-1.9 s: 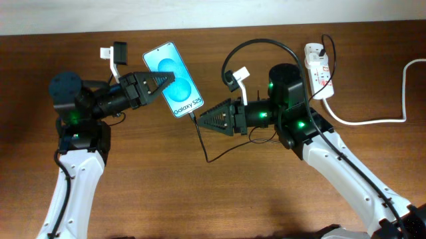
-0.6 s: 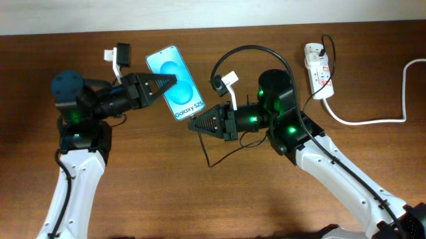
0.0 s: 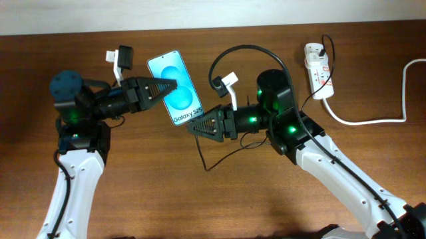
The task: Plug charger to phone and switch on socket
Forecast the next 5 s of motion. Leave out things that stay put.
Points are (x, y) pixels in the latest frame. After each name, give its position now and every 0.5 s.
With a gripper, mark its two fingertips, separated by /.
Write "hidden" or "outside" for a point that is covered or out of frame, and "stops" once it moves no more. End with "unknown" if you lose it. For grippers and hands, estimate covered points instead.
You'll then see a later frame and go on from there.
blue Galaxy phone: (176, 88) (169, 100) (182, 101) (195, 102) (194, 112) (194, 115) (193, 117) (193, 114) (195, 112) (199, 113) (199, 114)
black charger cable: (276, 137) (278, 145) (281, 149) (284, 153) stops
robot's left gripper: (175, 83)/(175, 83) (167, 97)/(167, 96) (166, 90)/(166, 90) (195, 98)/(195, 97) (195, 112)/(196, 111) (192, 113)/(195, 112) (191, 115)/(196, 112) (186, 117)/(192, 113) (187, 108)/(198, 103) (187, 112)/(198, 106) (185, 114)/(199, 107)
robot's right gripper: (189, 129)/(193, 124) (211, 120)/(225, 126) (235, 126)/(262, 134) (244, 133)/(272, 140) (247, 137)/(276, 144) (249, 142)/(278, 149) stops

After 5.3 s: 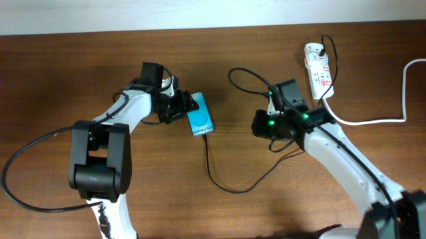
robot's left gripper: (184, 116)/(198, 108) (158, 120)/(179, 112) (154, 125)/(176, 118) (108, 144)/(145, 136) (75, 197)/(120, 186) (62, 223)/(108, 208) stops
robot's right gripper: (254, 128)/(260, 129) (215, 123)/(215, 123) (208, 127)/(208, 127) (246, 125)/(246, 125) (298, 151)/(298, 152) (320, 157)/(320, 157) (370, 116)/(370, 116) (364, 71)/(364, 71) (366, 63)/(366, 63) (352, 73)/(353, 73) (356, 52)/(356, 52)

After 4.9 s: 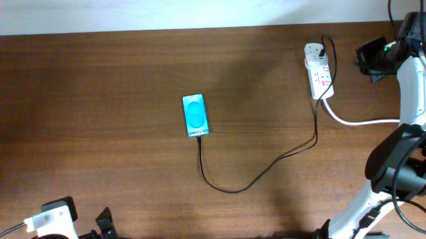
robot's right gripper: (355, 59)/(355, 59) (338, 61)/(338, 61) (327, 66)/(327, 66) (328, 66)/(328, 66) (325, 67)/(325, 67) (309, 71)/(309, 71) (330, 77)/(331, 77) (326, 66)/(326, 66) (323, 68)/(323, 68) (318, 70)/(318, 70) (327, 71)/(327, 71)

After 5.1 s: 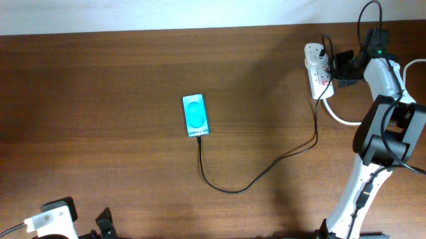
robot's right gripper: (326, 70)/(326, 70) (326, 66)/(326, 66) (324, 68)/(324, 68) (372, 72)/(372, 72) (411, 71)/(411, 71) (413, 148)/(418, 153) (387, 151)/(421, 185) (366, 161)/(407, 183) (323, 150)/(362, 142) (310, 136)/(342, 134) (303, 143)/(336, 143)

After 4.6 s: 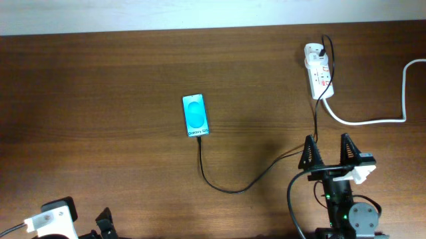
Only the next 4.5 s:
robot's left gripper: (62, 226)/(108, 211) (62, 226)/(108, 211) (62, 226)/(108, 211) (61, 211)/(107, 196) (97, 153)/(136, 150) (108, 150)/(144, 149) stops
robot's right gripper: (309, 136)/(341, 135) (303, 143)/(337, 143) (308, 143)/(342, 144) stops

